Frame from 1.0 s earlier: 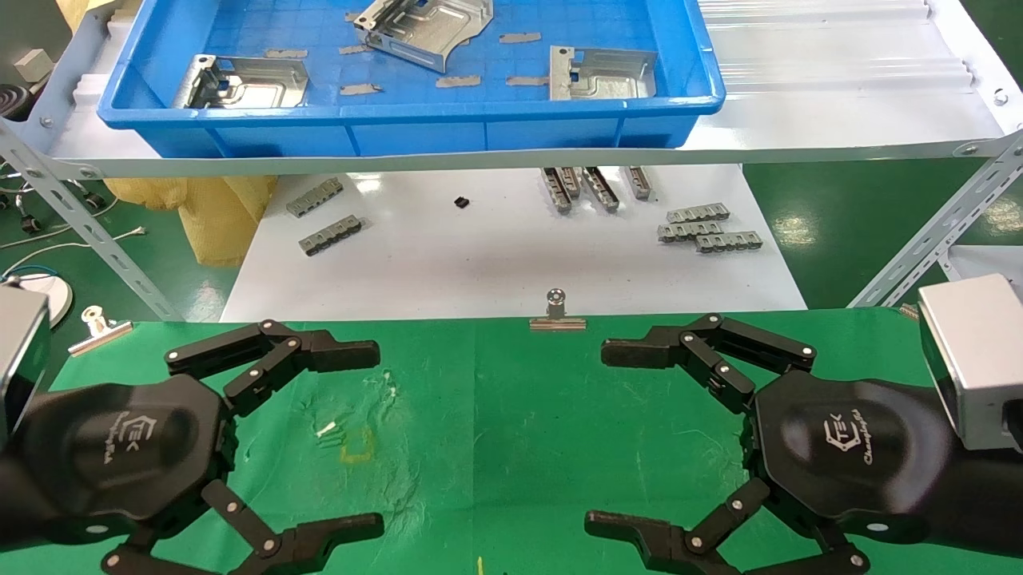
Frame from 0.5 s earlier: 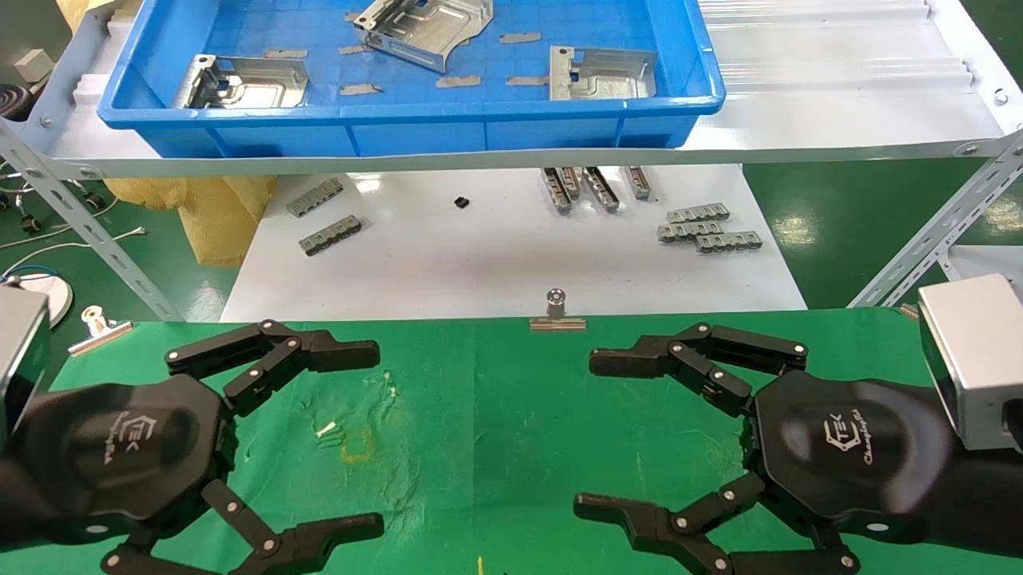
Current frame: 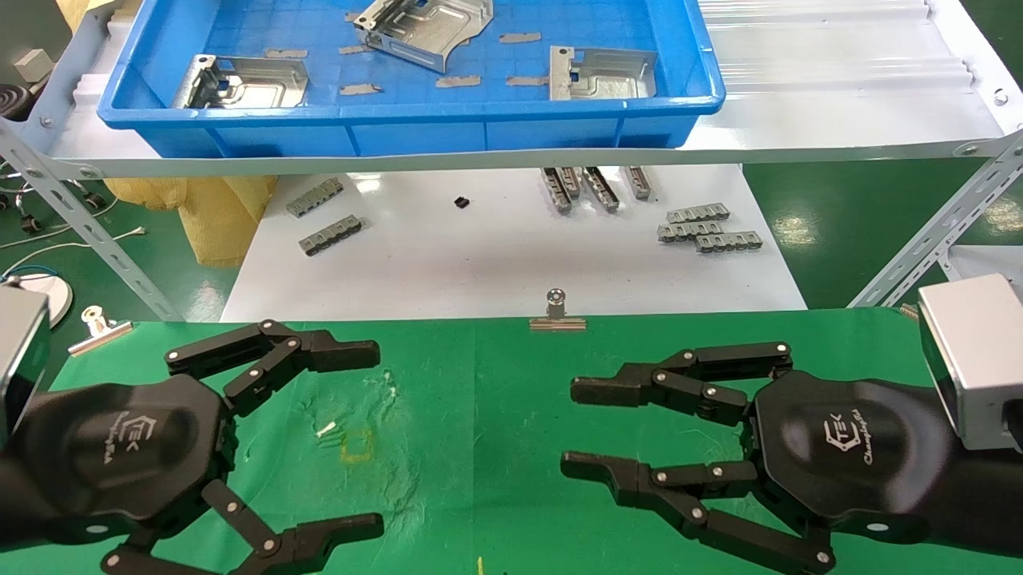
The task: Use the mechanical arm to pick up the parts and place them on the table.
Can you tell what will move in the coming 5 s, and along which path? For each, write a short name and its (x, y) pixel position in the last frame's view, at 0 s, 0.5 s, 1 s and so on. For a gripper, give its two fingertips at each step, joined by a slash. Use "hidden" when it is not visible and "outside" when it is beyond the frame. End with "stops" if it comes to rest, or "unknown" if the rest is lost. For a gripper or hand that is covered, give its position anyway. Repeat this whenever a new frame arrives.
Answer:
silver stamped metal bracket: (427, 21) (427, 21) (427, 21) (427, 21) (427, 21) (427, 21) (427, 21) (427, 21) (435, 0) (468, 0) (425, 123)
robot's left gripper: (378, 504)/(374, 362) (378, 504)/(374, 362) (387, 476)/(379, 341) (418, 174)/(379, 93) outside (423, 2)/outside outside outside outside outside (410, 107)/(405, 93)
robot's right gripper: (573, 476)/(577, 392) (568, 444)/(569, 419) (568, 435)/(568, 427) (568, 435)/(568, 427) (568, 435)/(568, 427) (568, 447)/(570, 416) (576, 484)/(580, 385) (591, 517)/(595, 363) (598, 529)/(602, 357) stops

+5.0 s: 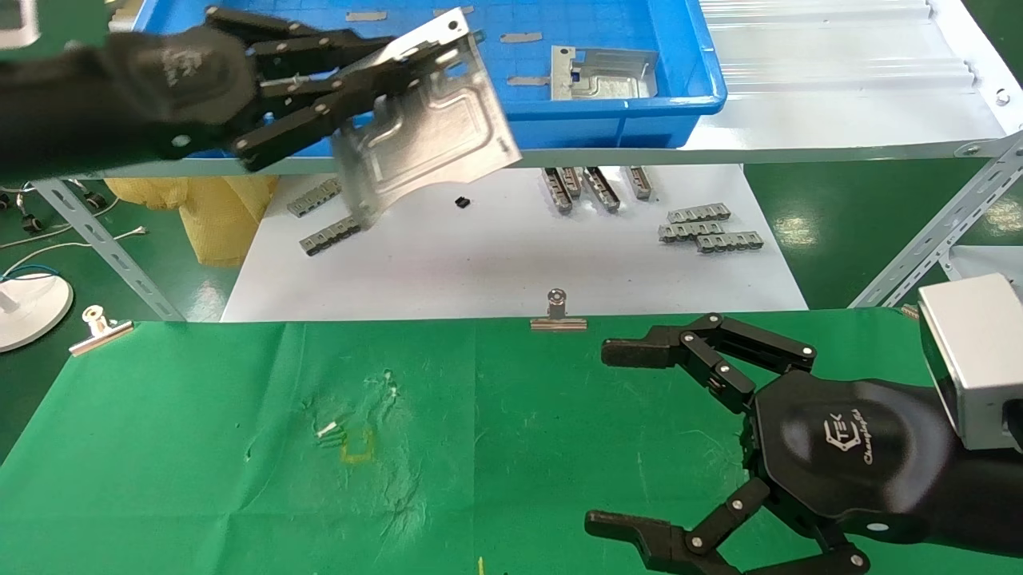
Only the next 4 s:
silver stamped metal bracket: (425, 123) (395, 436) (364, 458) (358, 440) stops
robot's left gripper: (410, 107)/(405, 93) (399, 365)/(399, 352) (370, 405)/(371, 393) (365, 384)/(365, 370) (373, 350)/(365, 318) (373, 358)/(357, 299) (375, 354)/(353, 281) (374, 364)/(353, 280) (375, 419)/(361, 311)

